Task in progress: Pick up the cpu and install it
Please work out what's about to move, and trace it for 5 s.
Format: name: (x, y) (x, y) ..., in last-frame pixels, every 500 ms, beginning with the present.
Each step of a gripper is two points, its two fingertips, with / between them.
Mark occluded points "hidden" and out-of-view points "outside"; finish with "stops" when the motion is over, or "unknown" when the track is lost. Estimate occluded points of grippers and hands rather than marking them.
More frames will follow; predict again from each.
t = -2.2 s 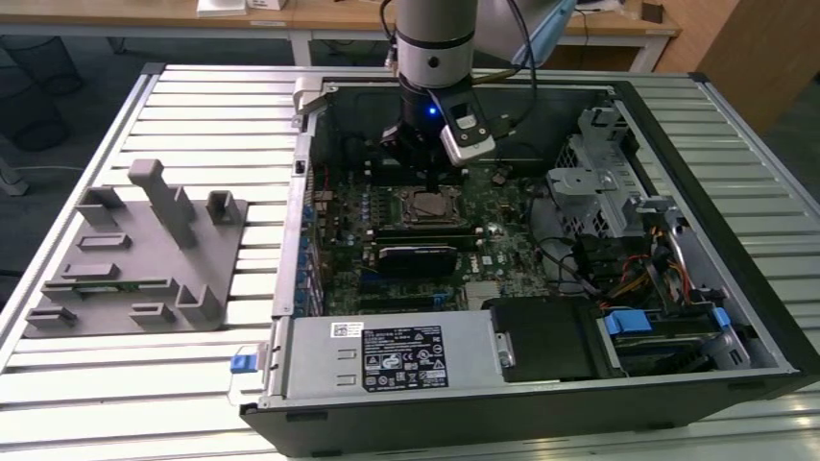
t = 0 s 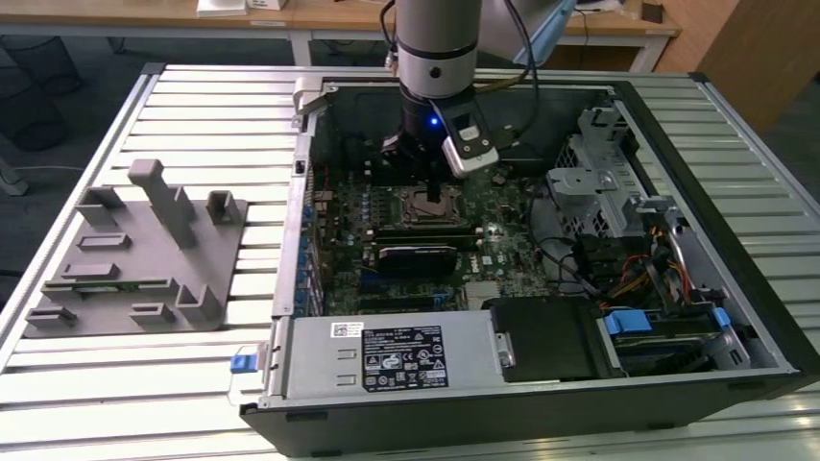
gripper: (433, 204)/(432, 204) (433, 207)/(433, 207) (434, 210)/(433, 210) (434, 213)/(433, 212) (434, 215)/(433, 215) (433, 217)/(432, 217) (429, 219)/(429, 219) (426, 223)/(425, 223) stops

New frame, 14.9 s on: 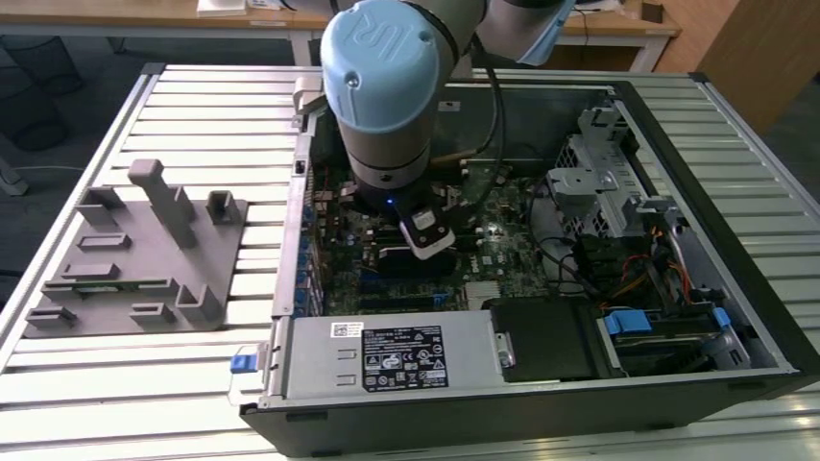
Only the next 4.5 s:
gripper: (398, 225)/(397, 225) (398, 223)/(398, 223) (399, 224)/(399, 224) (401, 226)/(401, 226) (409, 225)/(408, 225) (416, 223)/(416, 223) (422, 221)/(421, 221) (426, 218)/(426, 218) (430, 214)/(429, 214) (430, 209)/(429, 209)

